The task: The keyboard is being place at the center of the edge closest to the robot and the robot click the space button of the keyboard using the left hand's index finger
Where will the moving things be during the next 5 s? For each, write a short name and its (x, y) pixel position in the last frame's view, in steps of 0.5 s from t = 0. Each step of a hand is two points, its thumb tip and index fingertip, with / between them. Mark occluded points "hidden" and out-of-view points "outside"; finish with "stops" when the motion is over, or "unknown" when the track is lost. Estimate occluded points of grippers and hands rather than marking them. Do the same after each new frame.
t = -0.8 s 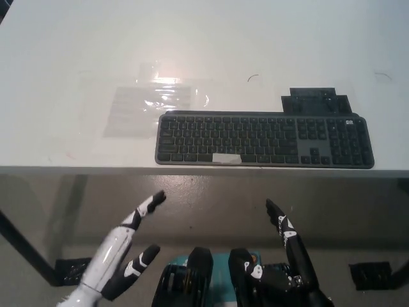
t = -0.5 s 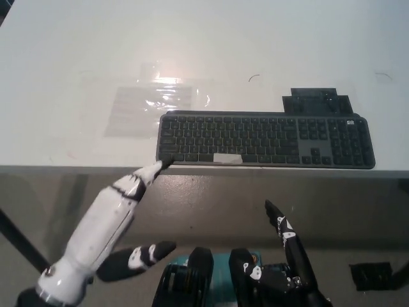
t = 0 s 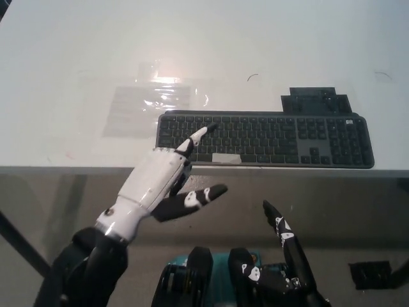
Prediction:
left robot hand: (226, 187)/(216, 125) (230, 185)/(217, 145) (231, 190)/(217, 153) (236, 179)/(220, 143) (233, 181)/(217, 149) (238, 186)/(219, 152) (243, 193)/(223, 153) (246, 215)/(229, 169) (247, 242)/(236, 181) (201, 279)/(209, 200) (177, 273)/(183, 220)
right robot hand: (235, 263)/(265, 201) (236, 263)/(267, 201) (236, 263)/(266, 201) (235, 263)/(265, 201) (235, 262)/(265, 200) (236, 259)/(265, 197) (237, 256)/(267, 194) (238, 255)/(268, 193) (238, 258)/(267, 196) (238, 258)/(267, 198) (237, 261)/(266, 200)

